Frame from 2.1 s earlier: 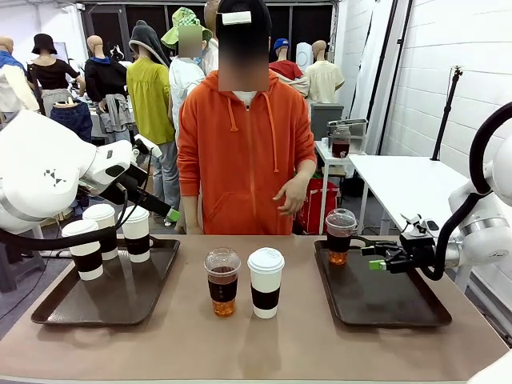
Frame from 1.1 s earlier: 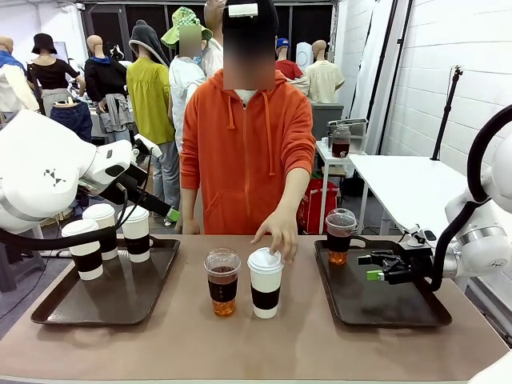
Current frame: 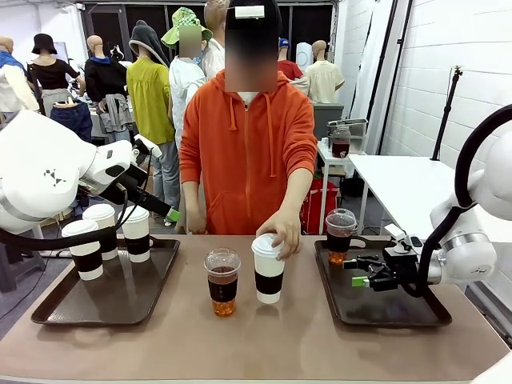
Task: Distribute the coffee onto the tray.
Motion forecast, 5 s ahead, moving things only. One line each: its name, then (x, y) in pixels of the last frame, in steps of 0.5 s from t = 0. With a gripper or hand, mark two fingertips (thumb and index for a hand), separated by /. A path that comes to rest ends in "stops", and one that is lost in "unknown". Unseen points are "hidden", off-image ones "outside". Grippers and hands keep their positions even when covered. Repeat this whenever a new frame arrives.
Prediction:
white paper cup with black sleeve: (269, 268) (255, 226) (226, 207) (196, 188) (155, 184) (103, 219) (74, 259) (70, 272) stops
hand on the left: (202, 230)/(197, 237) (230, 192)/(222, 204) (212, 174)/(200, 187) (194, 157)/(178, 170) (161, 154)/(142, 167) (114, 192)/(85, 200) (91, 235)/(47, 241) (104, 236)/(67, 239) (171, 189)/(160, 197) (191, 214)/(183, 221) (203, 230)/(198, 234)
hand on the right: (257, 235)/(273, 246) (249, 193)/(258, 201) (252, 188)/(259, 200) (255, 184)/(259, 200) (267, 196)/(270, 212) (289, 222)/(291, 232) (298, 227)/(300, 235) (300, 228)/(303, 236) (306, 231)/(308, 238) (309, 231)/(311, 240) (309, 234)/(312, 242)
robot's right gripper: (344, 267)/(353, 281) (340, 271)/(348, 286) (340, 271)/(349, 286) (340, 271)/(349, 286) (338, 270)/(346, 285) (314, 271)/(319, 286) (285, 274)/(287, 290) (275, 271)/(277, 288) (275, 271)/(277, 288) (262, 275)/(263, 292) (246, 274)/(246, 291)

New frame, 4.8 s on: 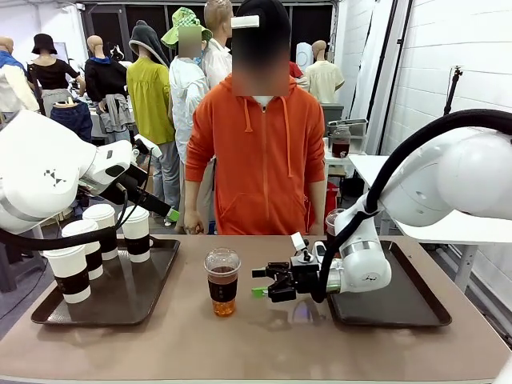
clear plastic cup of coffee: (222, 282) (222, 282) (222, 282) (222, 282) (222, 282) (220, 282) (224, 271) (243, 255) (283, 243) (306, 242) (308, 244)
hand on the right: (310, 232)/(313, 241) (305, 235)/(308, 243) (300, 237)/(302, 244) outside outside outside outside outside outside outside outside
robot's right gripper: (252, 275)/(252, 292) (241, 274)/(240, 291) (235, 276)/(234, 293) (226, 276)/(226, 294) (218, 279)/(217, 297) (214, 282)/(214, 295) (214, 279)/(214, 290) (232, 254)/(234, 263) (277, 243)/(280, 251) (300, 244)/(303, 251) (300, 246)/(304, 253)

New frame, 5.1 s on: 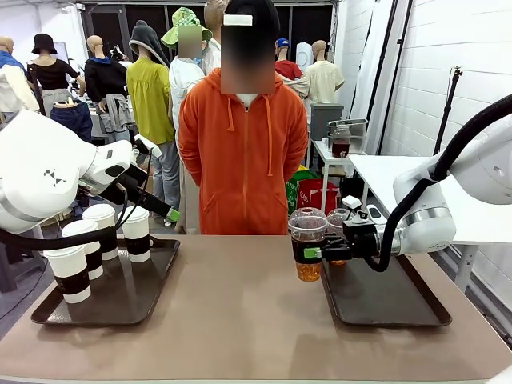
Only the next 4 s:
clear plastic cup of coffee: (308, 244) (332, 243) (350, 250) (350, 256) (350, 262) stops
robot's right gripper: (300, 246)/(304, 253) (324, 244)/(327, 251) (343, 252)/(345, 260) (344, 260)/(346, 269) (343, 262)/(345, 271) (342, 265)/(344, 274) (343, 265)/(344, 276) (346, 265)/(348, 276) (360, 267)/(361, 278)

